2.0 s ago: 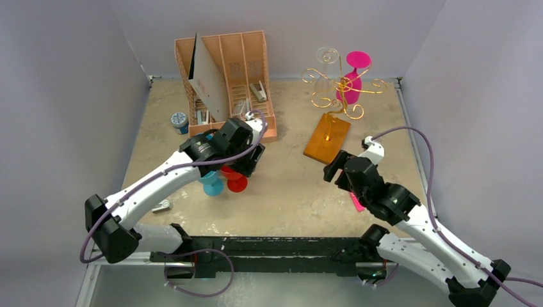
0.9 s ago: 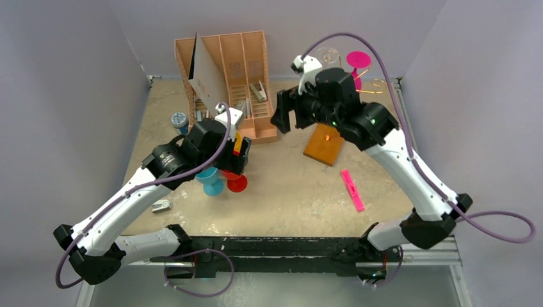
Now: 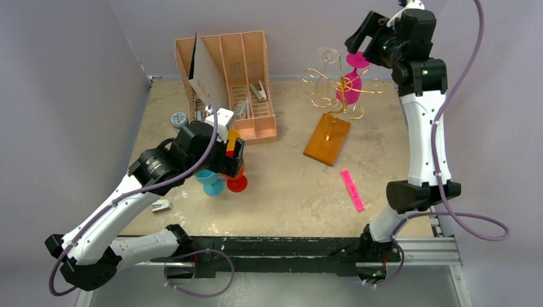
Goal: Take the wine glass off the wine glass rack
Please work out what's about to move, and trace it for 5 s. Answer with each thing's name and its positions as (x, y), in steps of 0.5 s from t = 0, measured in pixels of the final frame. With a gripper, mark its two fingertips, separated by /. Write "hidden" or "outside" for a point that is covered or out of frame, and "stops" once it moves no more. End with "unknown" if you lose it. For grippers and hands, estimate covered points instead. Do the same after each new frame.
pink wine glass: (352, 79) (352, 79) (352, 79) (350, 77) (354, 76) (355, 74) (358, 72) stops
robot's right gripper: (347, 41)/(370, 50) (363, 50)/(376, 58) (363, 55)/(373, 60) (364, 59)/(369, 61) (362, 59)/(368, 61) (363, 60)/(367, 62) (363, 58)/(364, 59) stops

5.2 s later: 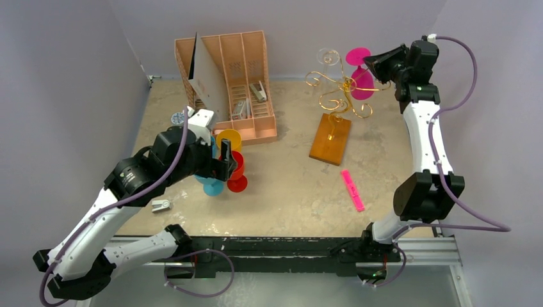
pink wine glass: (361, 75) (363, 75) (365, 75) (368, 75) (371, 76) (375, 76) (372, 75) (364, 72) (359, 67) (378, 49) (404, 60)
robot's right gripper: (366, 59)/(366, 59) (369, 58)/(369, 58) (372, 61)/(372, 61) (376, 60)/(376, 60) (379, 61)/(379, 61) (383, 62)/(383, 62) (382, 65)/(382, 65) (374, 56)/(374, 56) (365, 49)/(365, 49) (380, 35)/(380, 35) (405, 47)/(405, 47)

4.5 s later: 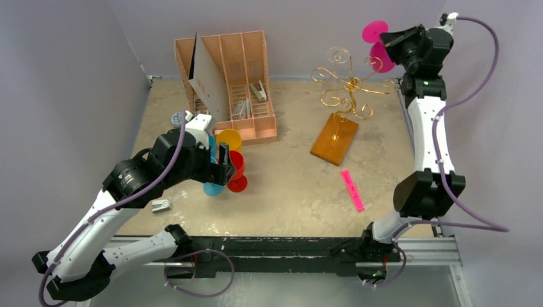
pink wine glass: (379, 48) (405, 61) (404, 94) (371, 126) (339, 154) (317, 157) (295, 159) (282, 157) (278, 150) (281, 148) (283, 148)
robot's left gripper: (208, 162)/(235, 170) (212, 163)/(238, 171) (213, 163)/(240, 171) (216, 159)/(242, 166) (235, 159)/(257, 168) (260, 159)/(277, 169) (271, 164)/(282, 171) (276, 162)/(278, 164) (278, 158)/(278, 159) (280, 156)/(280, 157) (281, 154)/(281, 154)
robot's right gripper: (383, 35)/(383, 35) (406, 48)/(406, 48) (405, 85)/(405, 85) (372, 128)/(372, 128) (347, 149)/(347, 149) (307, 166)/(307, 166) (296, 156)/(296, 156) (291, 155)/(291, 155) (291, 161)/(293, 161) (289, 165)/(289, 165) (287, 158)/(287, 158)

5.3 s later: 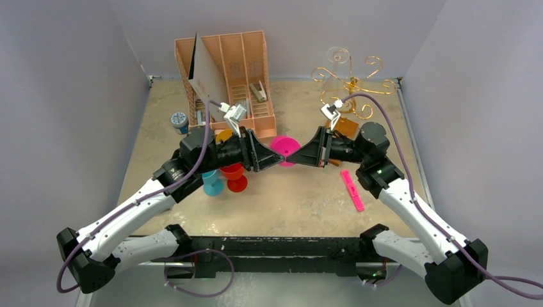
pink wine glass: (285, 150) (293, 155) (297, 159) (298, 161) (295, 164) (289, 169) (284, 173) (283, 175) (281, 175) stops
robot's left gripper: (277, 153)/(283, 156) (257, 154)/(274, 160) (240, 145)/(259, 147) (247, 144)/(263, 146) (249, 142)/(265, 145) (254, 141)/(267, 147) (268, 142)/(275, 146) (275, 150)/(278, 155) (271, 162)/(271, 165) (271, 168)/(271, 168) (272, 169)/(272, 170)
robot's right gripper: (287, 158)/(287, 158) (294, 171)/(294, 171) (300, 183)/(300, 183) (305, 191)/(305, 191) (304, 195)/(304, 195) (301, 198)/(301, 198) (301, 204)/(301, 204) (302, 206)/(302, 206) (302, 204)/(302, 204) (303, 205)/(301, 203) (308, 215)/(300, 199)

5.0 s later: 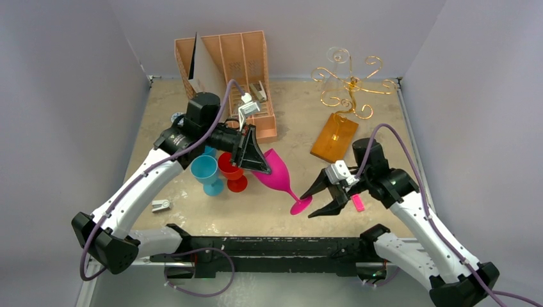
pink wine glass: (278, 176) (272, 170) (267, 163) (264, 159) (261, 154) (259, 151) stops
robot's left gripper: (272, 169)/(272, 170) (273, 169)/(274, 169) (269, 157)/(270, 158) (273, 145)/(274, 145) (270, 147)/(271, 148) (269, 146)/(272, 147) (266, 142)/(279, 147) (262, 131)/(279, 138) (245, 132)/(264, 141) (243, 147)/(261, 155) (244, 150)/(263, 159)
robot's right gripper: (308, 216)/(301, 200) (305, 208)/(300, 187) (308, 191)/(314, 169) (314, 165)/(331, 154) (317, 152)/(336, 147) (315, 150)/(335, 145) (313, 139)/(334, 133) (323, 104)/(339, 103) (338, 71)/(353, 72) (339, 60)/(351, 65) (346, 55)/(354, 61)

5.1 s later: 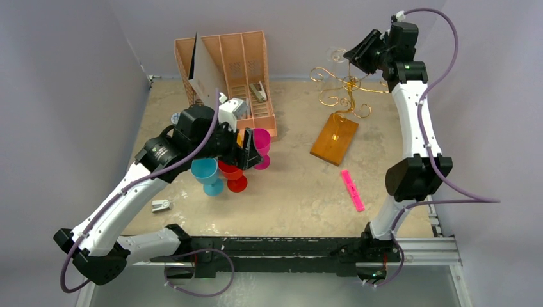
robot's right gripper: (345, 55)/(351, 59) (345, 54)/(351, 59) (347, 45)/(355, 51) (338, 53)/(348, 61) (341, 53)/(350, 62) (341, 53)/(345, 57) (343, 51)/(344, 52) (338, 50)/(339, 50) (340, 46)/(340, 47) (343, 44)/(343, 44) (349, 44)/(349, 45)

